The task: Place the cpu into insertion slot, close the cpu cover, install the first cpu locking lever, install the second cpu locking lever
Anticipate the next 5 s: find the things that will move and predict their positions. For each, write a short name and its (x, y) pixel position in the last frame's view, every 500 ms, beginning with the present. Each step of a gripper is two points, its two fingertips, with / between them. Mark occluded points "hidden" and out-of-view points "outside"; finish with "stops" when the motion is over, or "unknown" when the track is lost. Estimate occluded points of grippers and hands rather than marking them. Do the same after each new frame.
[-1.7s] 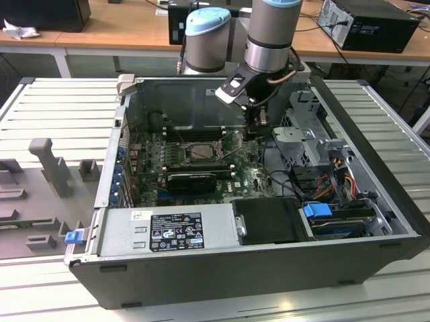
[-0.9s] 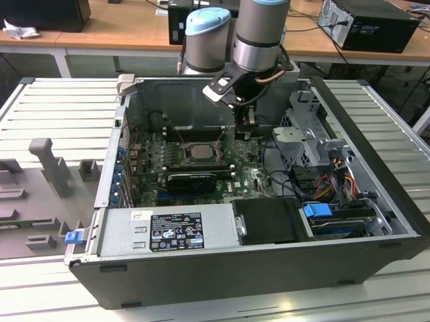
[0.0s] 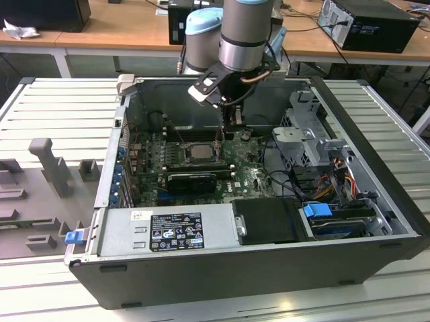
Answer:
metal CPU socket cover: (218, 141) (210, 145) (205, 149) (204, 150) stops
gripper: (227, 140)/(227, 139) (218, 144)/(218, 144) (204, 148)/(204, 147) (199, 149)/(199, 149) (196, 150)/(196, 150) (195, 153)/(195, 152) (195, 151)/(195, 151) (198, 151)/(198, 151) (200, 151)/(200, 151) (200, 149)/(200, 149) (200, 144)/(200, 144)

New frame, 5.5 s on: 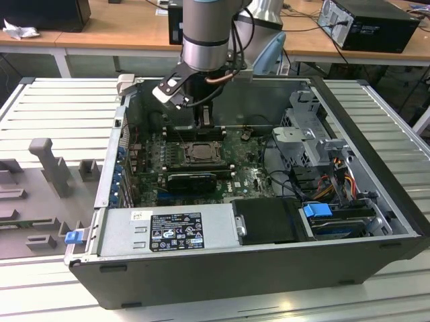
gripper: (201, 140)/(201, 140) (201, 135)/(201, 135) (201, 135)/(201, 135) (201, 135)/(201, 135) (201, 135)/(201, 135) (201, 134)/(201, 134) stops

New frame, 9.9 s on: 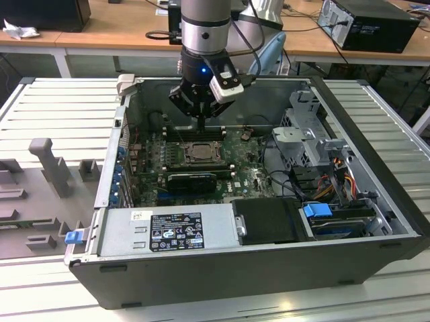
metal CPU locking lever: (177, 133) (177, 133) (177, 133) (177, 133) (177, 133) (177, 133) (178, 133) (179, 132) (180, 132) (182, 133) (187, 134)
gripper: (201, 131)/(201, 131) (200, 131)/(200, 131) (191, 132)/(190, 132) (179, 133)/(179, 133) (168, 134)/(168, 134) (166, 132)/(166, 132) (166, 129)/(166, 129) (167, 128)/(167, 128) (171, 127)/(171, 127) (175, 127)/(175, 127) (182, 127)/(182, 127)

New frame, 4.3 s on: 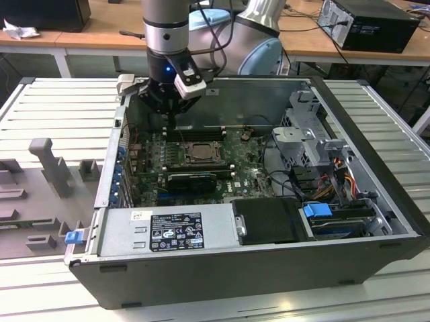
metal CPU locking lever: (180, 132) (185, 133) (190, 135) (194, 136) (198, 137) stops
gripper: (173, 127)/(173, 127) (179, 127)/(179, 127) (184, 127)/(184, 127) (188, 128)/(188, 128) (190, 126)/(189, 126) (193, 127)/(193, 127) (194, 129)/(194, 129) (197, 131)/(197, 131) (199, 132)/(198, 132) (201, 133)/(201, 133) (204, 134)/(204, 134)

